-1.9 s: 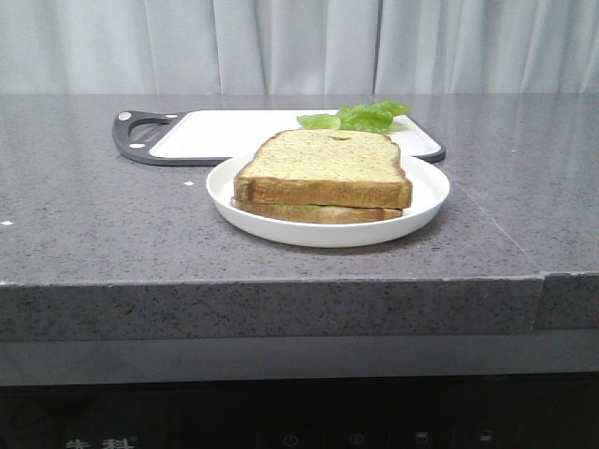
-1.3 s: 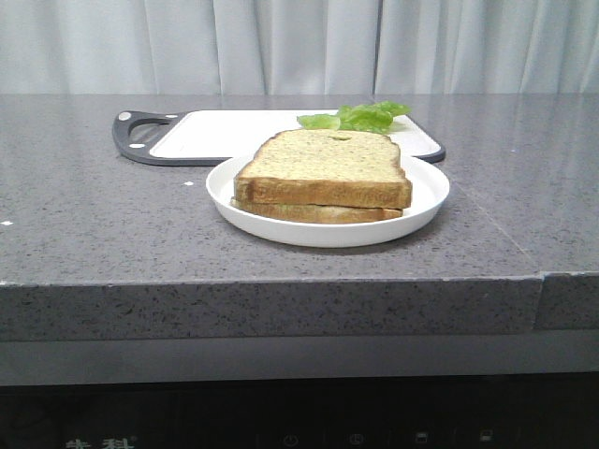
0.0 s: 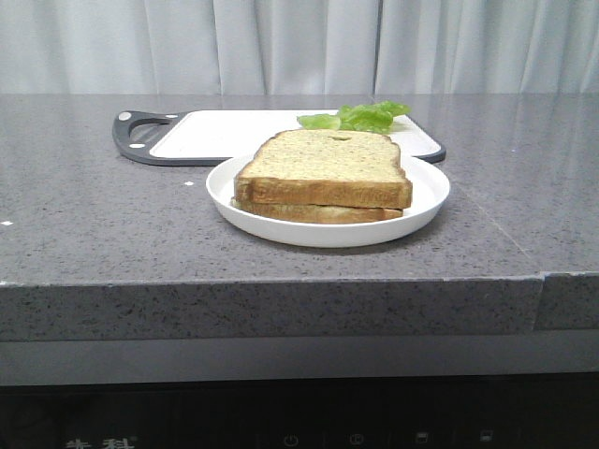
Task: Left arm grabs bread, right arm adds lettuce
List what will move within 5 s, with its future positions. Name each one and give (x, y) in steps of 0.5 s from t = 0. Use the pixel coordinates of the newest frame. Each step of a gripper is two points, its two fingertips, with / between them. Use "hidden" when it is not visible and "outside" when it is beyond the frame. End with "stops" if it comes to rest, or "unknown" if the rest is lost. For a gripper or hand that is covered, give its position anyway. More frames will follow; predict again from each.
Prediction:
bread slice: (324, 168) (324, 168) (324, 168) (324, 168) (324, 168) (323, 166) (320, 138) (292, 94) (168, 20) (36, 33) (9, 37)
left gripper: outside outside (119, 69)/(221, 38) (226, 154)/(319, 129) (239, 175)/(325, 156) (263, 161)/(301, 155) (264, 116)/(298, 112) (264, 80)/(296, 79) outside outside outside
right gripper: outside outside outside outside outside outside outside outside outside (494, 53)/(578, 33) (458, 73)/(518, 61)

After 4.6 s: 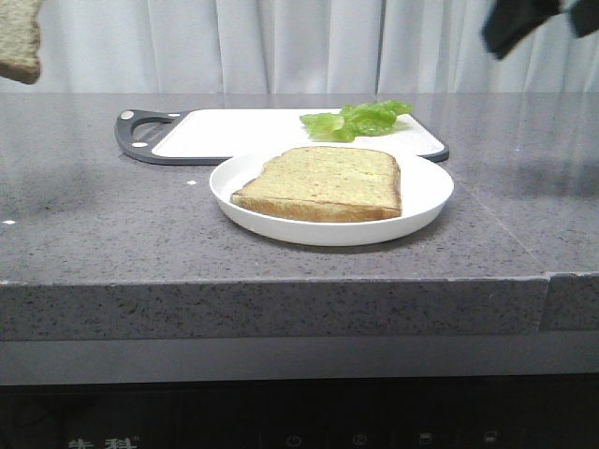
bread slice: (11, 36) (9, 37) (7, 38) (6, 39) (6, 39) (6, 39) (6, 39) (6, 39) (24, 39) (72, 39) (280, 14)
green lettuce leaf: (355, 122) (354, 121) (353, 120) (347, 89) (336, 42) (329, 109) (325, 149) (325, 152) stops
right gripper: (494, 53)/(578, 33) (449, 77)/(505, 67) (405, 101)/(431, 102) (375, 86)/(384, 94) (370, 45)/(378, 54) (369, 113)/(378, 125) (361, 146)/(371, 159) (364, 101)/(389, 107) (375, 41)/(422, 38) outside outside

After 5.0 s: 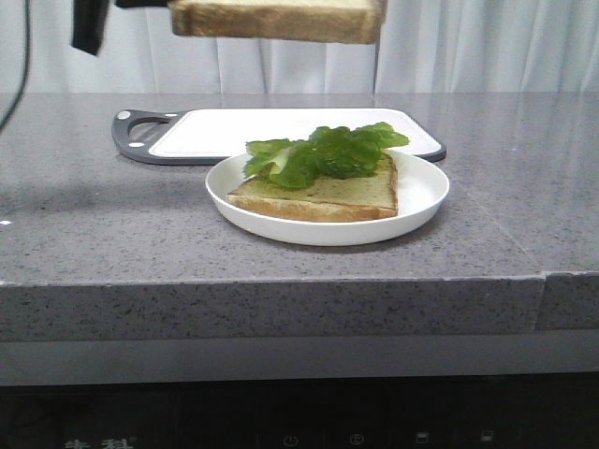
bread slice: (279, 13) (327, 83) (329, 123) (328, 134) stops
left gripper: outside (277, 88)/(311, 73) (270, 105)/(305, 92) (237, 84)/(270, 55) (216, 68)/(249, 29) outside outside outside outside outside outside

